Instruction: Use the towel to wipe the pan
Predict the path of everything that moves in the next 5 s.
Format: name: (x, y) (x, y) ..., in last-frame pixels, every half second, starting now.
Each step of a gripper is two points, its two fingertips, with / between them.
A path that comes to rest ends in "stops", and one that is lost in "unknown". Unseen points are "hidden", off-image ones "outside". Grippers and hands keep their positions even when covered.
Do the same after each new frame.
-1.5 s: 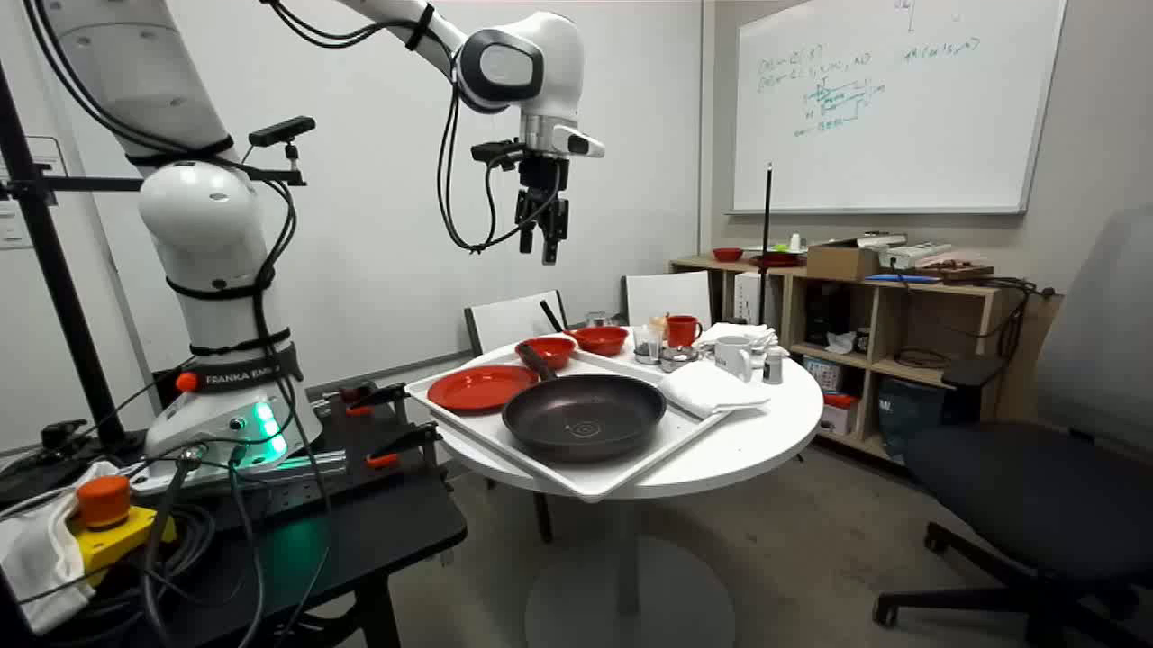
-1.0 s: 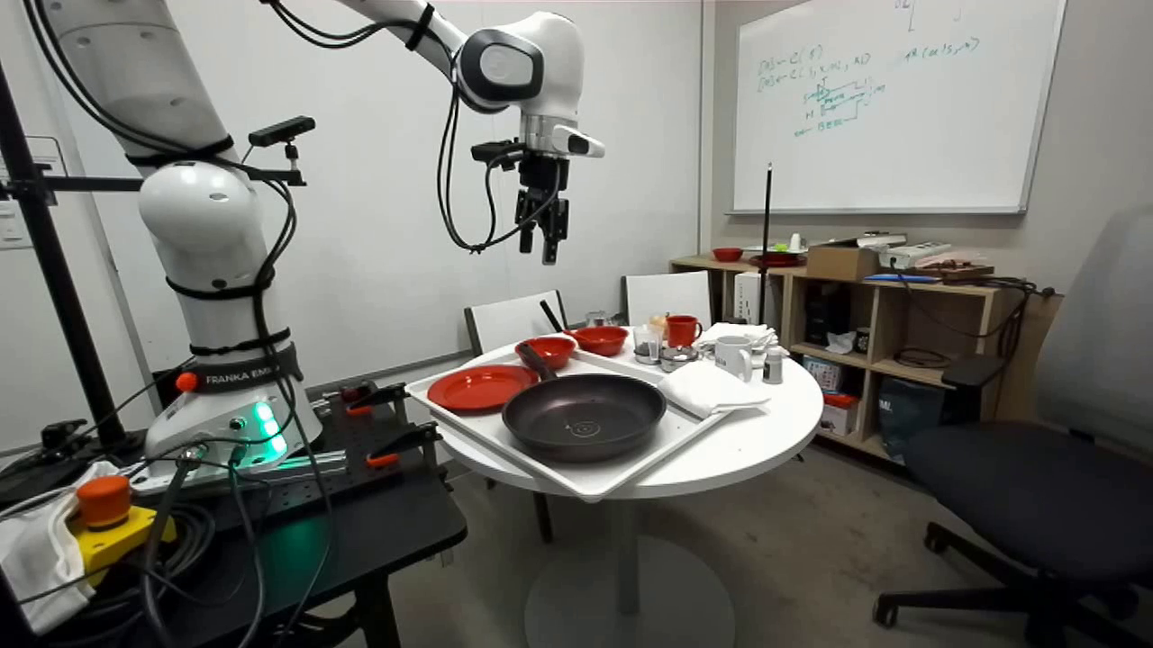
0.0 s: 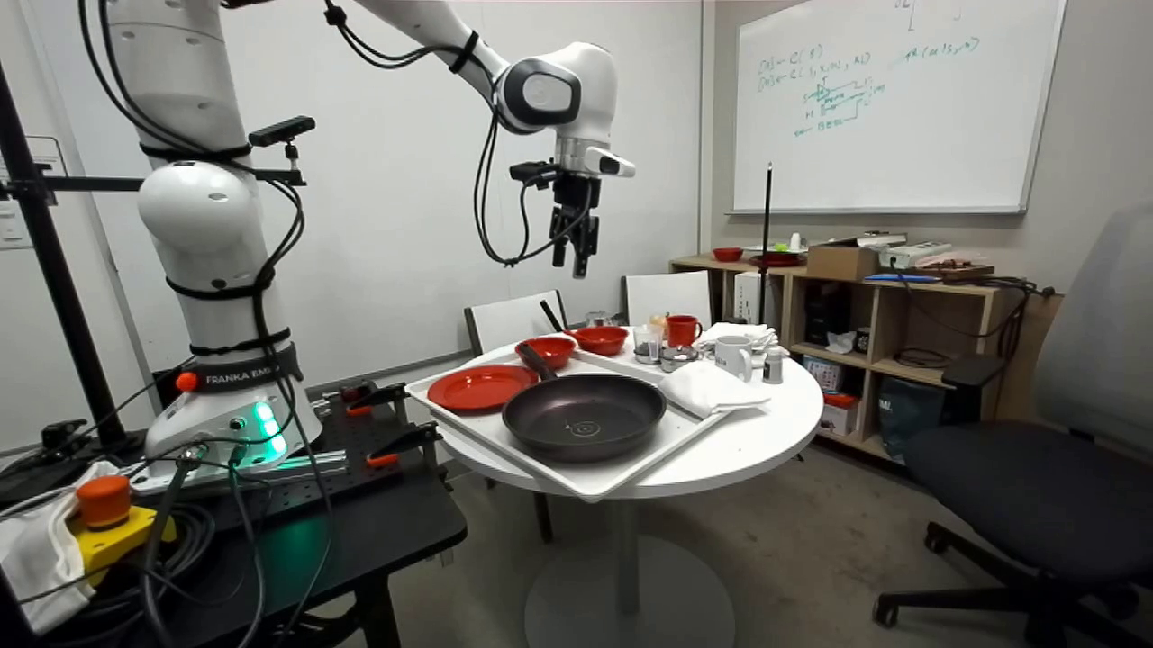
gripper: (579, 279)/(559, 269) (637, 299)/(621, 290) (674, 323)/(664, 313) (680, 334)/(669, 321) (686, 363)/(675, 351) (709, 377)/(693, 366) (696, 374)/(677, 360) (692, 379)/(668, 367) stops

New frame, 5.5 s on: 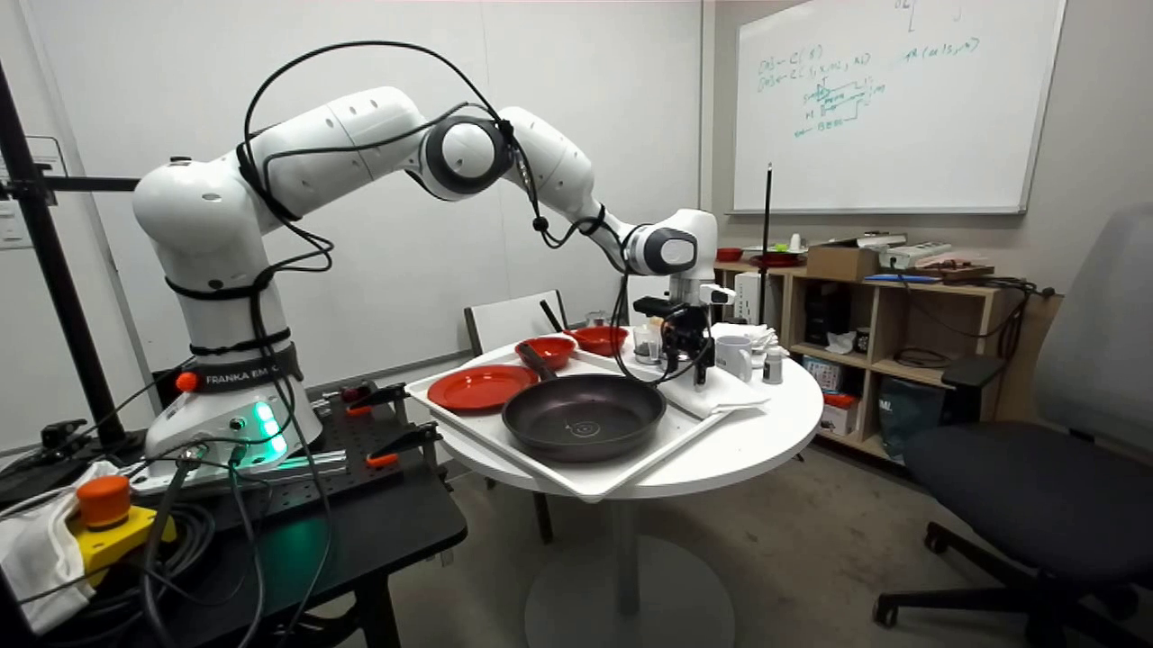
white towel: (710, 387) (712, 390) (712, 389) (715, 384) (713, 357) (694, 322) (631, 317) (585, 326) (565, 340) (565, 355) (578, 372)
gripper: (698, 386)/(674, 376) (705, 402)/(681, 392) (700, 405)/(687, 399) (698, 401)/(693, 399) (711, 366)/(707, 364) (683, 332)/(678, 331) (621, 323)/(616, 323) (579, 328)/(573, 327) (559, 342)/(552, 341) (555, 353)/(548, 352) (576, 374)/(570, 372)

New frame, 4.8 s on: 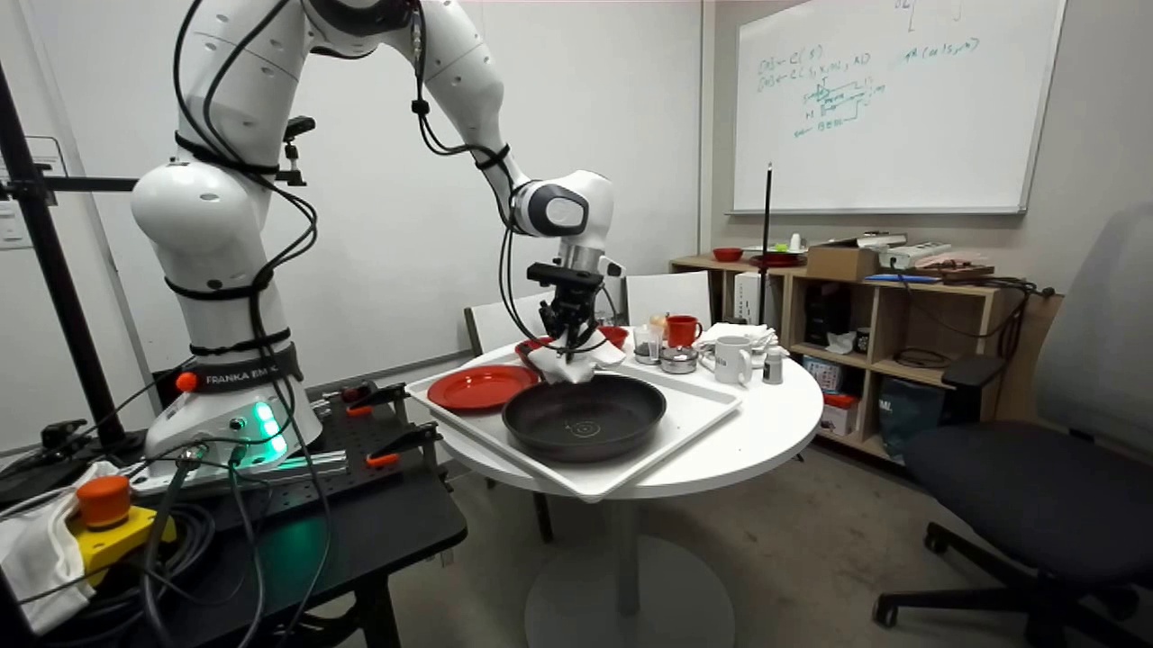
white towel: (573, 364) (586, 385) (598, 407) (603, 407) (617, 413) (620, 419) (615, 426) (604, 430) (593, 429) (583, 427) (573, 424)
gripper: (567, 363)/(561, 361) (585, 397)/(579, 395) (585, 416)/(580, 413) (590, 416)/(585, 414) (612, 423)/(607, 419) (618, 432)/(613, 429) (609, 445)/(604, 442) (588, 452)/(582, 449) (582, 448)/(575, 446) (569, 441)/(562, 440) (559, 436)/(552, 435)

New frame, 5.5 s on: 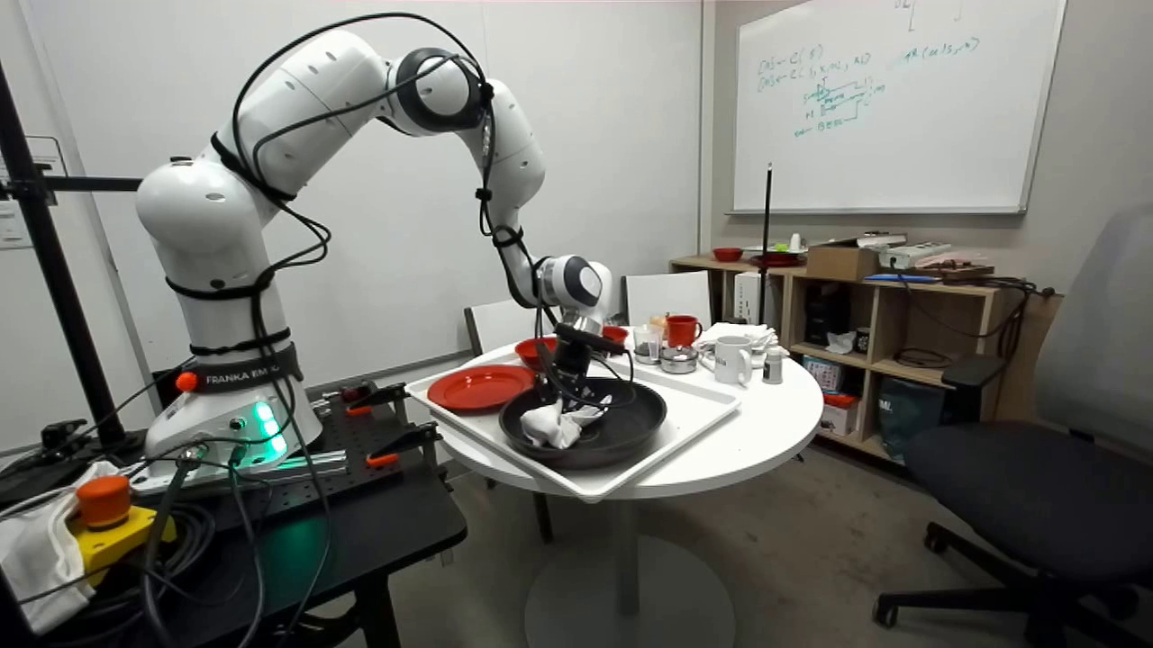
white towel: (562, 421) (564, 415) (567, 409) (573, 403) (582, 396) (594, 391) (608, 389) (627, 391) (647, 397) (656, 404) (655, 412)
black frying pan: (582, 418) (583, 415) (583, 413) (586, 410) (590, 407) (594, 407) (599, 407) (606, 408) stops
gripper: (557, 433)/(550, 431) (557, 430)/(550, 428) (560, 422)/(553, 421) (566, 414)/(560, 413) (576, 408)/(570, 407) (587, 403)/(581, 403) (602, 401)/(595, 401) (623, 404)/(616, 404) (646, 410)/(639, 411) (656, 417)/(649, 419) (661, 431)/(654, 434)

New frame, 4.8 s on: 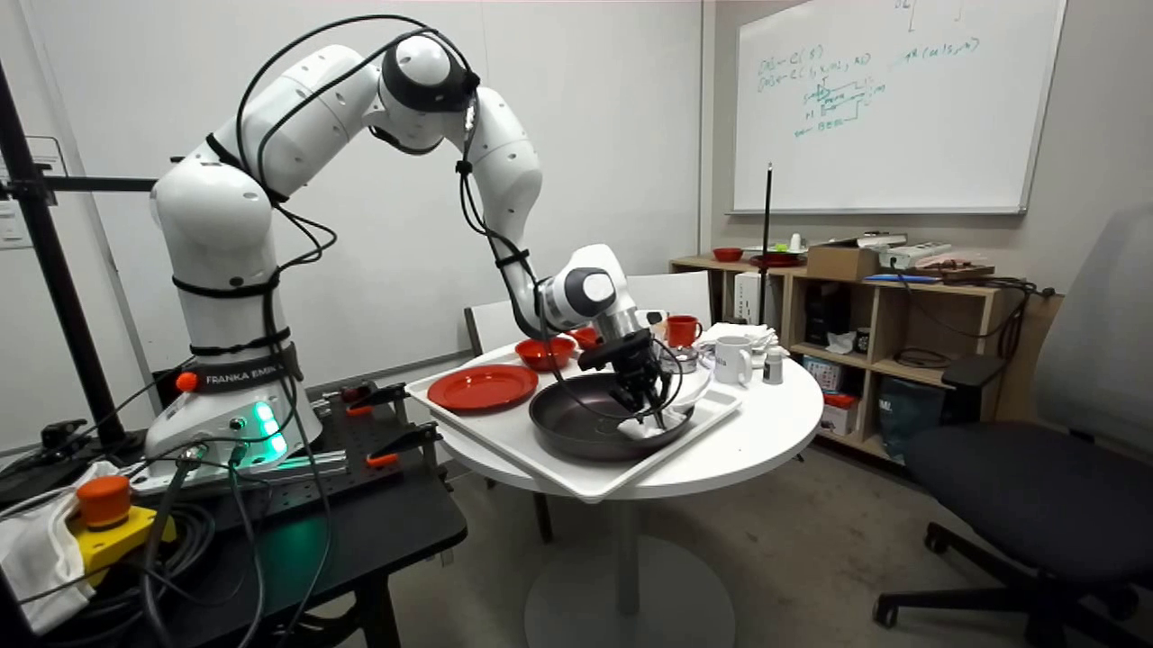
white towel: (658, 409) (651, 418) (640, 419) (620, 413) (607, 386) (595, 351) (587, 319) (591, 302) (594, 315) (596, 335) (598, 355)
gripper: (662, 426)/(655, 428) (651, 438)/(644, 440) (634, 439)/(627, 440) (613, 426)/(606, 427) (602, 394)/(595, 395) (590, 361)/(583, 362) (578, 327)/(572, 328) (579, 306)/(574, 307) (589, 311)/(584, 311) (596, 334)/(591, 334) (590, 359)/(585, 359)

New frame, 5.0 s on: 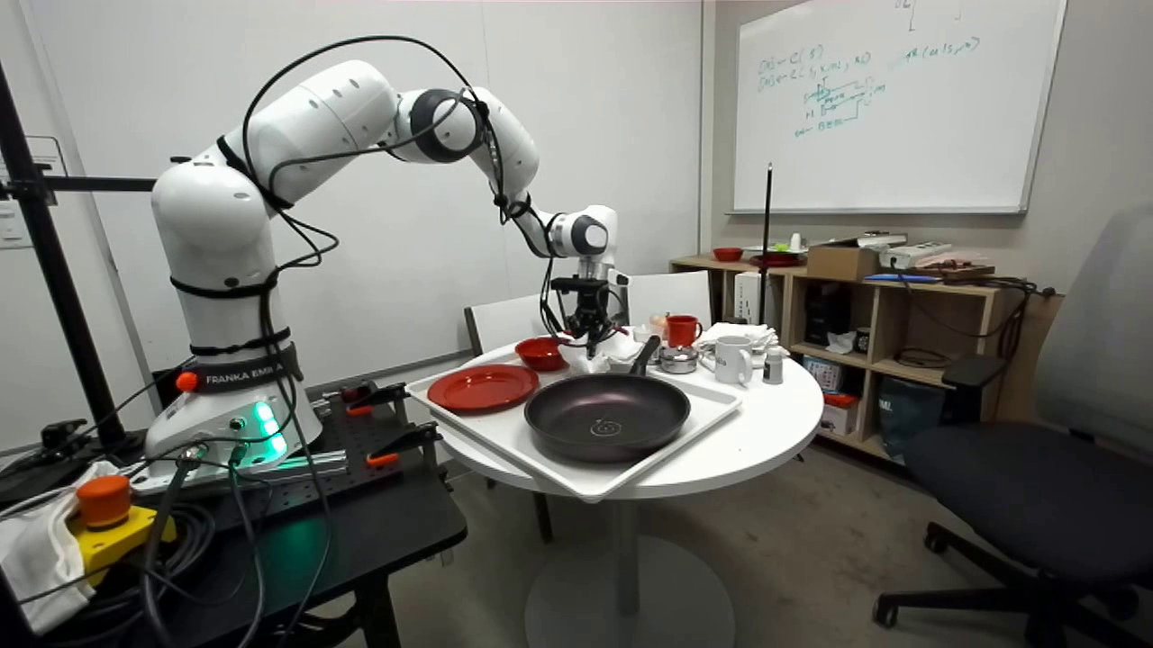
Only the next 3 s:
gripper: (590, 359)/(585, 359) (583, 375)/(578, 375) (591, 376)/(575, 373) (606, 356)/(576, 353) (609, 337)/(578, 336) (614, 349)/(582, 349) (615, 366)/(582, 364)

